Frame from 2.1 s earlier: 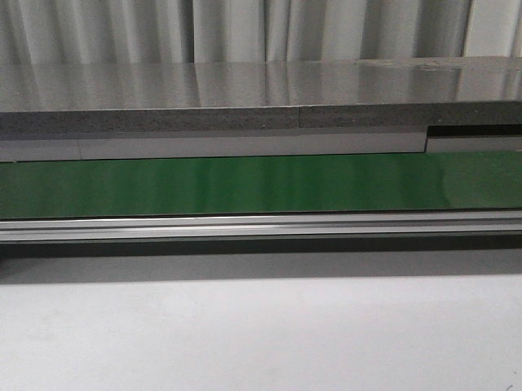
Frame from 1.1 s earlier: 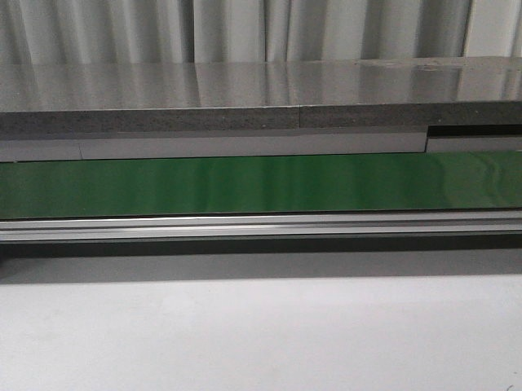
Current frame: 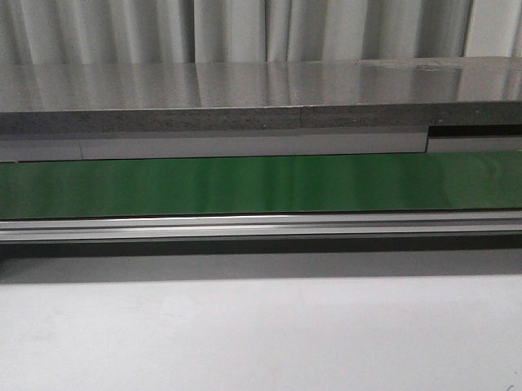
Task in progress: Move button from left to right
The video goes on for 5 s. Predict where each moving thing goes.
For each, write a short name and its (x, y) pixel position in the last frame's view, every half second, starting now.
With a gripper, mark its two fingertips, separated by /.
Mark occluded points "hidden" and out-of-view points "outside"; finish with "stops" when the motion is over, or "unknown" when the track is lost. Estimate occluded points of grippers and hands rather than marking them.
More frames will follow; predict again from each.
black push button with yellow cap: hidden hidden hidden hidden (3, 168) (16, 175) (43, 178) (76, 177) (110, 176) (144, 175) (178, 174)

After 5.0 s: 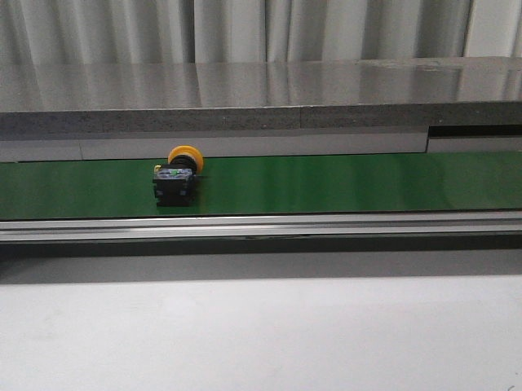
black push button with yellow cap: (178, 174) (211, 173) (245, 173) (280, 172) (314, 171) (348, 170) (383, 170) (419, 169) (448, 169) (464, 147) (473, 116)
robot's right gripper: outside outside outside outside outside outside outside (464, 131)/outside (447, 179)/(499, 174) (455, 178)/(490, 174) (511, 126)/outside

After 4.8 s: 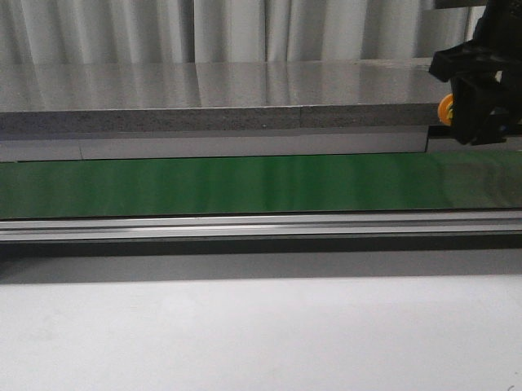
robot's right gripper: (472, 139)/(505, 134) outside outside outside outside outside outside outside outside outside outside

